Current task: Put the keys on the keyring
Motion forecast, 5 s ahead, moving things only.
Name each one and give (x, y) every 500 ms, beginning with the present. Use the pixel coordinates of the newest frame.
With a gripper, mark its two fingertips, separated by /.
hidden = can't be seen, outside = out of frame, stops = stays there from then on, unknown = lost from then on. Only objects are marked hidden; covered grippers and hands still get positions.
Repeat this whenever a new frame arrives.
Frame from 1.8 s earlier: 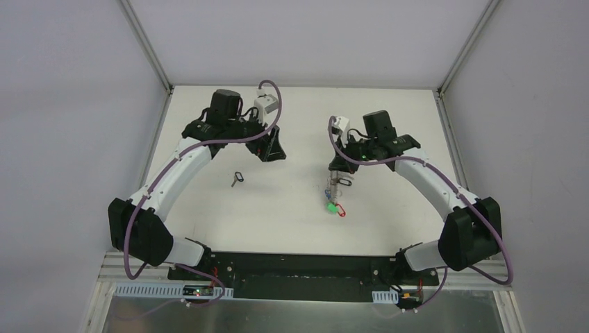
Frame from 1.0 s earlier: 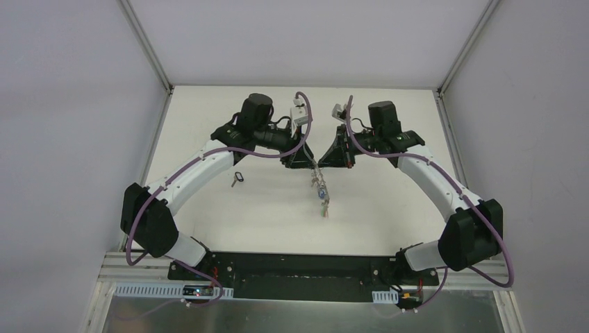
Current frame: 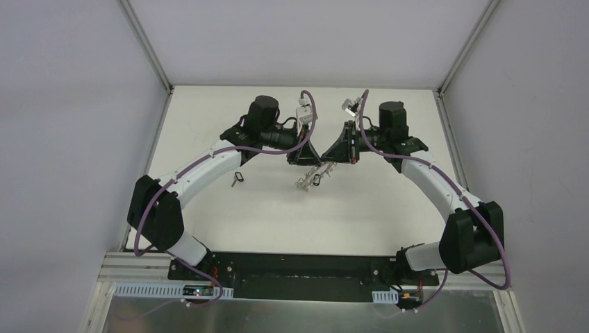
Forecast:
large metal keyring with tagged keys: (315, 177) (328, 177) (317, 178) (326, 166) (325, 166) (326, 166) (324, 165) (324, 172) (312, 182) (312, 180) (319, 183)
robot's left gripper: (322, 160)/(323, 163) (323, 161)/(323, 161) (323, 159)/(323, 159) (325, 150)/(325, 150) (326, 147)/(327, 147) (326, 149)/(326, 149) (326, 150)/(326, 150) (324, 152)/(325, 154) (316, 153)/(318, 160) (317, 155)/(319, 162) (321, 161)/(321, 162)
robot's right gripper: (321, 159)/(321, 159) (321, 158)/(321, 158) (327, 153)/(328, 149) (328, 157)/(329, 153) (329, 154)/(329, 151) (332, 149)/(332, 147) (326, 151)/(327, 150) (324, 152)/(324, 152) (320, 165)/(320, 165) stops

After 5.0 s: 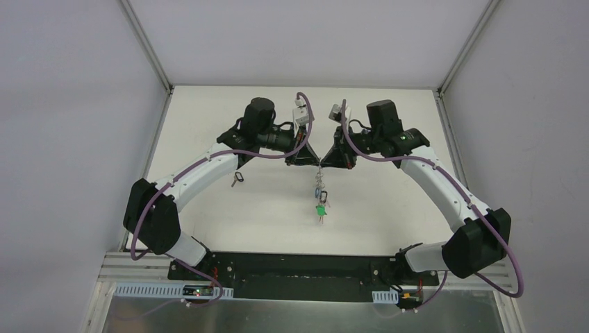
large metal keyring with tagged keys: (319, 183) (319, 175) (331, 170) stops
robot's left gripper: (321, 161)/(321, 162) (323, 159)/(323, 159) (330, 152)/(330, 152) (329, 146)/(329, 146) (329, 145)/(329, 145) (329, 145)/(329, 146) (329, 146)/(329, 146) stops
robot's right gripper: (321, 164)/(321, 164) (324, 160)/(325, 158) (331, 153)/(331, 152) (334, 155)/(335, 153) (333, 155)/(333, 153) (329, 154)/(329, 153) (329, 154)/(329, 154) (330, 153)/(330, 152) (331, 148)/(331, 147) (333, 150)/(333, 148) (333, 153)/(333, 152)

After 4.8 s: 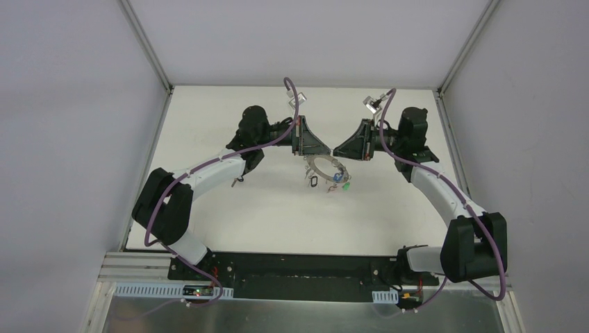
robot's left gripper: (331, 150)/(331, 150) (331, 150)/(331, 150) (326, 149)/(328, 152) (317, 145)/(319, 154) (321, 145)/(321, 154) (322, 153)/(321, 158) (321, 155)/(321, 159) (321, 155)/(321, 158) (322, 156)/(322, 157) (324, 145)/(324, 146) (325, 141)/(325, 141)

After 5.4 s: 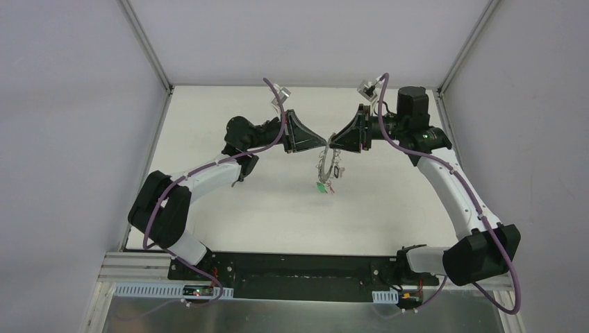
large metal keyring with tagged keys: (329, 162) (320, 163) (316, 167) (315, 173) (314, 178) (317, 179) (323, 178) (323, 174) stops
robot's left gripper: (326, 139)/(326, 140) (327, 140)/(327, 140) (327, 142)/(327, 144) (320, 151)/(321, 157) (320, 157)/(320, 161) (321, 161)/(321, 162) (322, 158)/(322, 159) (325, 150)/(325, 151) (325, 147)/(325, 147) stops
robot's right gripper: (330, 145)/(331, 141) (329, 143)/(329, 142) (327, 147)/(327, 147) (325, 159)/(325, 159) (323, 160)/(323, 160) (322, 163)/(322, 163) (323, 159)/(324, 158) (331, 153)/(333, 150) (330, 152)/(331, 149) (328, 150)/(329, 149) (327, 152)/(327, 152)

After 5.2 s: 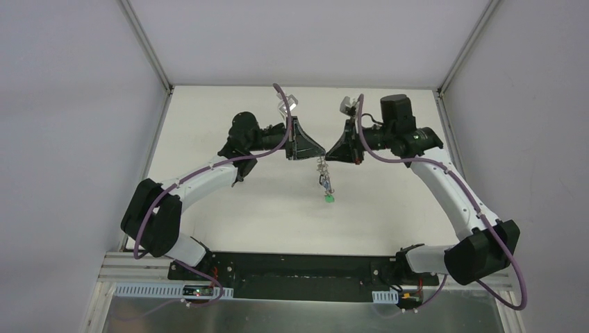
large metal keyring with tagged keys: (325, 174) (324, 188) (328, 202) (329, 207) (326, 210) (326, 217) (327, 214) (326, 211) stops
robot's left gripper: (325, 149)/(326, 151) (302, 143)/(307, 152) (276, 149)/(285, 160) (243, 158)/(255, 172) (230, 171)/(242, 183) (224, 172)/(238, 184) (225, 175)/(237, 187) (232, 165)/(243, 172) (233, 171)/(245, 179) (228, 175)/(240, 183) (243, 174)/(249, 178)
robot's right gripper: (325, 158)/(325, 158) (332, 177)/(332, 177) (336, 188)/(336, 188) (333, 196)/(333, 196) (331, 199)/(331, 199) (330, 207)/(330, 207) (330, 204)/(330, 204) (331, 201)/(331, 201) stops

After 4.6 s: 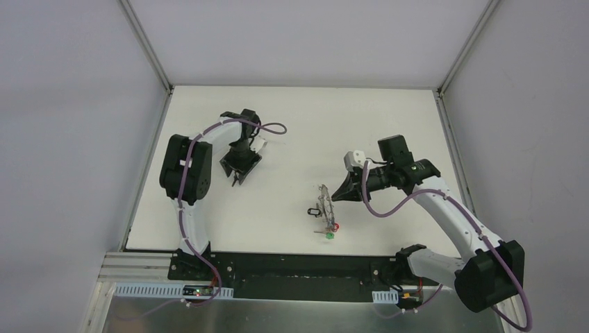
single key with black tag: (237, 178) (237, 178) (237, 178) (237, 178) (254, 189) (270, 197) (270, 195) (270, 194) (270, 196) (272, 199) (272, 191)
robot's left gripper: (230, 175)/(241, 183) (245, 176)/(250, 179) (242, 167)/(252, 170) (241, 179)/(252, 178) (253, 184)/(263, 183) (276, 194)/(287, 197) (267, 180)/(279, 186) (268, 185)/(275, 188) (271, 190)/(275, 192) (275, 189)/(276, 189) (273, 182)/(276, 184)

